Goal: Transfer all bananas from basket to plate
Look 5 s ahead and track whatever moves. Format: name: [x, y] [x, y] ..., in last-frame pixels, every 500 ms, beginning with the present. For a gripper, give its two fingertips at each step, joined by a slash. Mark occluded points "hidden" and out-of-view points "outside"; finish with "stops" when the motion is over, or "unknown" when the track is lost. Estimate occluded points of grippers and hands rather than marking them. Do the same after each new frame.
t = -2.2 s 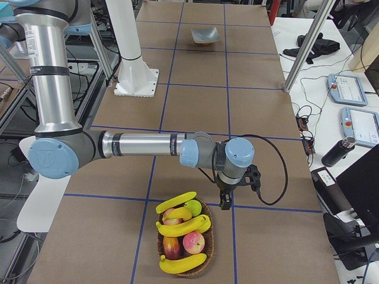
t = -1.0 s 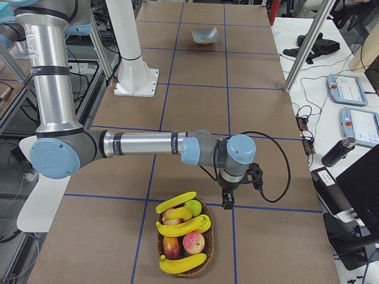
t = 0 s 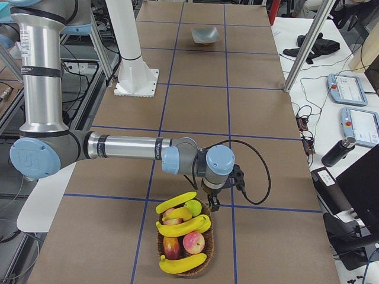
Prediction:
curved yellow banana: [179, 214] [179, 214] [179, 214] [179, 214] [179, 214] [179, 214] [180, 214] [180, 214] [181, 214] [185, 212] [190, 207]
robot's right gripper: [206, 184]/[211, 205] [197, 185]/[203, 206] [191, 193]/[199, 214] [182, 197]/[189, 219] [180, 200]/[187, 222] [181, 201]/[187, 221] [179, 203]/[185, 222] [177, 205]/[182, 223] [177, 209]/[181, 221] [179, 209]/[182, 218] [183, 204]/[186, 213]

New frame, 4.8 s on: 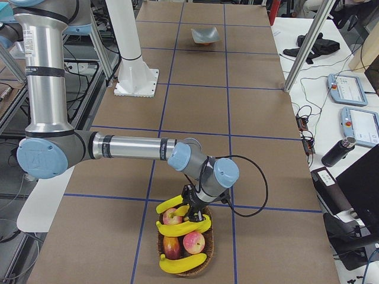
curved yellow banana: [188, 211] [193, 202] [198, 193] [212, 159] [228, 120] [231, 93] [227, 79] [227, 70] [227, 61] [229, 59] [230, 58]
robot's left gripper: outside outside outside outside outside [239, 14]/[243, 16] [242, 29]/[248, 27] [238, 40]/[247, 35] [234, 45]/[245, 39] [230, 51]/[241, 45] [229, 56]/[241, 48]
robot's right gripper: [182, 207]/[185, 216] [182, 197]/[185, 206] [191, 189]/[195, 199] [230, 149]/[234, 157] [235, 111]/[237, 117] [225, 86]/[226, 92] [222, 72]/[222, 78] [221, 62]/[221, 68] [220, 56]/[221, 63] [225, 56]/[226, 62] [226, 55]/[226, 61]

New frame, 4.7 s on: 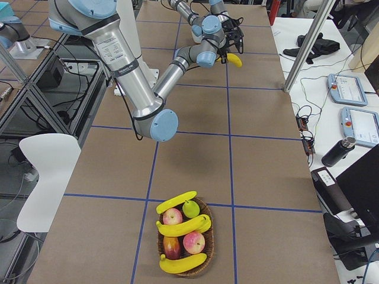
robot's left gripper: [229, 54]/[240, 47] [230, 56]/[241, 49] [227, 60]/[238, 53] [223, 64]/[234, 57] [222, 65]/[234, 58] [222, 65]/[234, 58] [223, 65]/[234, 58] [223, 65]/[235, 59] [225, 65]/[234, 61] stops
robot's right gripper: [225, 56]/[226, 62] [225, 55]/[226, 61] [224, 54]/[225, 60] [224, 55]/[225, 61] [224, 55]/[225, 61] [223, 54]/[224, 60] [222, 55]/[224, 61] [222, 55]/[223, 61] [222, 55]/[223, 61] [221, 53]/[222, 61] [220, 49]/[222, 63]

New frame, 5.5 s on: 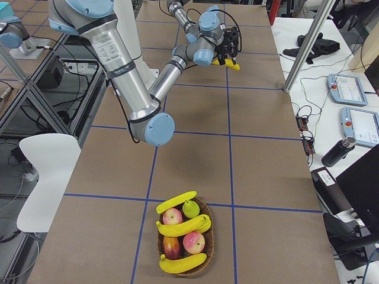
curved yellow banana: [227, 63] [220, 49] [215, 37] [213, 30] [210, 29] [206, 33] stops
robot's left gripper: [228, 67]/[233, 65] [224, 54]/[229, 53] [219, 36]/[223, 37] [215, 27]/[217, 30] [209, 27]/[211, 31] [206, 31]/[207, 35] [205, 29]/[207, 37] [210, 24]/[212, 34] [222, 18]/[226, 27] [226, 20]/[230, 28] [228, 23]/[232, 31]
robot's right gripper: [222, 48]/[224, 63] [231, 62]/[232, 77] [237, 85]/[240, 98] [233, 102]/[237, 114] [232, 105]/[236, 117] [232, 105]/[236, 118] [232, 105]/[236, 117] [234, 107]/[238, 120] [234, 124]/[239, 138] [221, 157]/[228, 173] [195, 175]/[199, 193]

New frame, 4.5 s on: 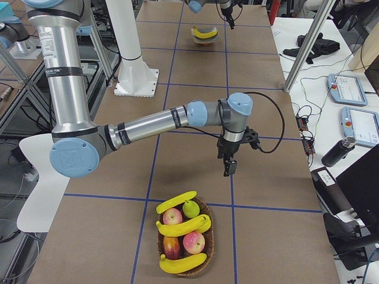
robot's left gripper: [226, 20]/[230, 29] [228, 23]/[232, 31] [230, 26]/[234, 34] [231, 28]/[235, 36] stops
robot's right gripper: [220, 158]/[226, 175] [194, 175]/[198, 194] [180, 183]/[184, 202] [178, 183]/[181, 202] [174, 186]/[177, 205] [168, 189]/[170, 209] [165, 197]/[166, 217] [165, 200]/[167, 220] [166, 197]/[167, 218] [166, 196]/[168, 216] [167, 193]/[169, 213]

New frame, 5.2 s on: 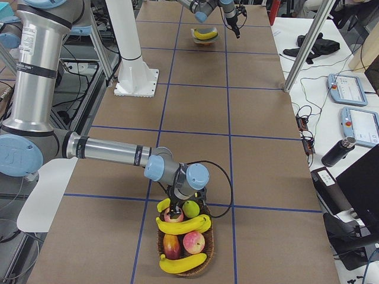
straighter yellow banana: [176, 200] [176, 200] [176, 200] [176, 200] [176, 199] [175, 199] [180, 192] [185, 184] [209, 156] [222, 119] [226, 91]
robot's left gripper: [232, 30]/[236, 37] [232, 30]/[236, 37] [232, 30]/[236, 37] [232, 30]/[236, 37] [232, 30]/[236, 37] [232, 30]/[236, 38] [232, 30]/[236, 38] [232, 31]/[236, 38] [232, 31]/[236, 38] [234, 32]/[239, 39] [237, 38]/[242, 41]
robot's right gripper: [167, 193]/[169, 213] [167, 191]/[169, 211] [166, 190]/[168, 210] [163, 191]/[165, 211] [162, 196]/[163, 207] [162, 197]/[163, 206] [165, 194]/[166, 203] [169, 182]/[171, 190] [190, 158]/[193, 165] [212, 114]/[215, 120] [211, 87]/[213, 92]

